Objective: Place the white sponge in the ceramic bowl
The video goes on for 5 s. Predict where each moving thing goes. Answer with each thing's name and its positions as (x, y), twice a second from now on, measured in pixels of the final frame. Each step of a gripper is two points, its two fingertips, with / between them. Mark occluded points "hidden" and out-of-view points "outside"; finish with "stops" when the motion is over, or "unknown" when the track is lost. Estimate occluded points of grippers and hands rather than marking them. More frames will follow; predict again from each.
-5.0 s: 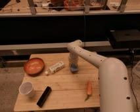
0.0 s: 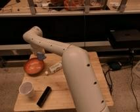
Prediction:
robot's right gripper: (38, 54)/(37, 54) (37, 54)/(37, 54) (37, 54)/(36, 54) (37, 53)/(36, 54) (37, 53)/(36, 54) (36, 53)/(36, 54) (37, 53)/(36, 54) (36, 53)/(36, 53) (36, 53)/(35, 54) (36, 54)/(35, 55) (37, 57)/(36, 57)

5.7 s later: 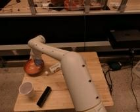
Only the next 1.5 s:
blue-grey sponge: (39, 62) (37, 63) (36, 65) (35, 66)
robot's right gripper: (35, 60)/(34, 60) (33, 62)/(32, 62) (32, 63)/(31, 63) (37, 62)/(27, 64)

